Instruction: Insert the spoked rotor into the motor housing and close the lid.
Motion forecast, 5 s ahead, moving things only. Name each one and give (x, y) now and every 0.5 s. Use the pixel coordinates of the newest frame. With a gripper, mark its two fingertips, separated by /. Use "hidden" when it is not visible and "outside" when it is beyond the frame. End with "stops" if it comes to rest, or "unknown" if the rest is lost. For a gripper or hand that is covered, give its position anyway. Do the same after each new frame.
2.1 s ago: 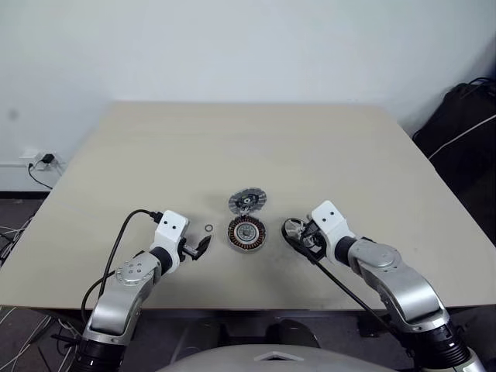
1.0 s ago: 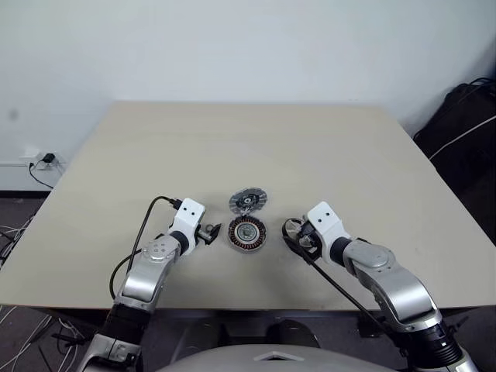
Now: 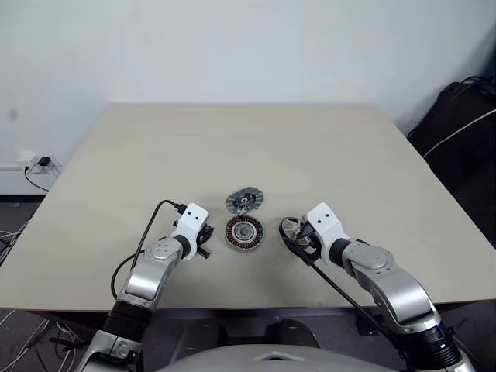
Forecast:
small metal ring: (207, 229) (224, 227) (245, 226) (248, 230) (246, 231) stops
left gripper: (213, 229)/(206, 226) (229, 227)/(223, 224) (249, 225)/(243, 221) (255, 231)/(246, 224) (249, 229)/(242, 222) (236, 229)/(231, 225) (225, 233)/(221, 231) stops
right gripper: (282, 238)/(287, 234) (281, 237)/(286, 233) (281, 237)/(285, 233) (282, 235)/(286, 231) (279, 233)/(283, 230) (267, 232)/(270, 230) (251, 232)/(254, 228) (243, 231)/(245, 228) (240, 231)/(243, 228) (243, 230)/(245, 227) (244, 230)/(247, 227)

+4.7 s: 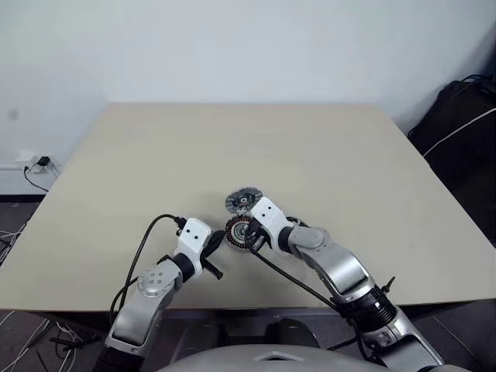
spoked rotor: (298, 232) (298, 232) (298, 232) (298, 232) (298, 232) (298, 232) (298, 232) (296, 232) (295, 231) (290, 225) (285, 217)
right gripper: (246, 230)/(248, 227) (243, 231)/(246, 227) (241, 231)/(243, 228) (240, 232)/(243, 228) (263, 224)/(268, 219) (303, 222)/(305, 217) (308, 233)/(304, 222) (307, 236)/(300, 224) (301, 234)/(294, 225) (297, 228)/(292, 220) (295, 221)/(291, 215)

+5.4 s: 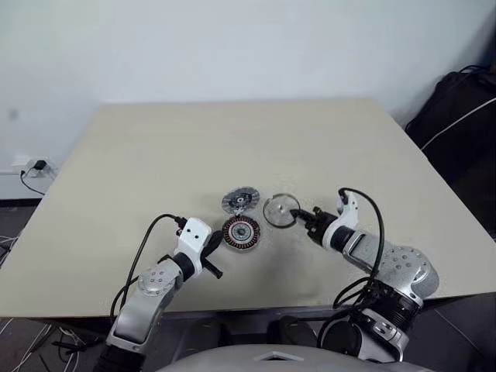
spoked rotor: (281, 211) (263, 217) (251, 225) (247, 228) (242, 230) stops
right gripper: (293, 215)/(291, 210) (274, 220)/(272, 216) (261, 226)/(259, 222) (255, 225)/(252, 220) (248, 224)/(245, 219) (255, 227)/(253, 222) (262, 233)/(261, 230) (256, 246)/(255, 243) (253, 245)/(253, 242) (247, 240)/(248, 237) (239, 227)/(242, 224)

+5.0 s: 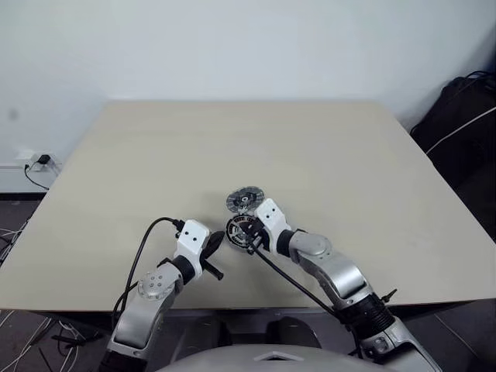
spoked rotor: (245, 232) (245, 232) (245, 232) (246, 232) (246, 232) (250, 230) (256, 227) (263, 224) (275, 233) (266, 233) (258, 234)
motor housing with copper coils: (246, 234) (246, 234) (246, 234) (246, 234) (246, 234) (249, 232) (255, 230) (261, 227) (274, 235) (265, 235) (258, 236)
round gray motor lid: (246, 200) (246, 200) (246, 200) (247, 199) (248, 199) (256, 199) (269, 200) (281, 200) (304, 218) (294, 217) (285, 220)
right gripper: (239, 227)/(242, 224) (244, 229)/(246, 226) (255, 239)/(258, 230) (258, 245)/(262, 230) (253, 246)/(257, 223) (252, 245)/(258, 218) (257, 244)/(264, 216) (261, 242)/(270, 213) (263, 246)/(281, 219) (250, 241)/(268, 217) (231, 226)/(239, 212)

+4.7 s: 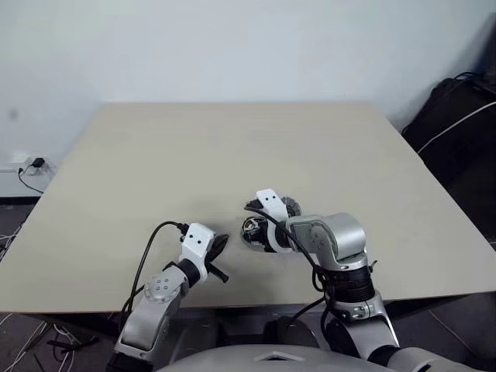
round gray motor lid: (285, 212) (285, 225) (281, 226) (282, 224) (269, 231) (259, 236) (259, 236) (259, 236) (258, 236) (258, 235) (255, 229)
right gripper: (243, 237)/(259, 215) (222, 218)/(227, 211) (278, 206)/(281, 200) (292, 223)/(295, 219) (267, 228)/(270, 225) (254, 235)/(257, 231) (252, 239)/(259, 225) (251, 243)/(261, 218) (250, 244)/(261, 220) (249, 242)/(259, 220) (246, 236)/(258, 214)

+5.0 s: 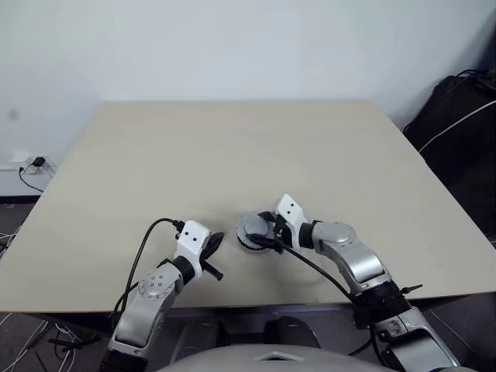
left gripper: (224, 234)/(221, 232) (224, 234)/(221, 232) (224, 234)/(221, 232) (225, 231)/(222, 230) (229, 225)/(226, 223) (237, 218)/(233, 216) (242, 224)/(238, 221) (247, 230)/(242, 227) stops
right gripper: (246, 236)/(258, 214) (246, 238)/(258, 216) (247, 239)/(259, 218) (247, 240)/(259, 219) (247, 240)/(259, 219) (248, 241)/(261, 219) (251, 243)/(265, 220) (254, 245)/(269, 221) (264, 245)/(275, 222) (268, 230)/(271, 219) (270, 223)/(268, 218)

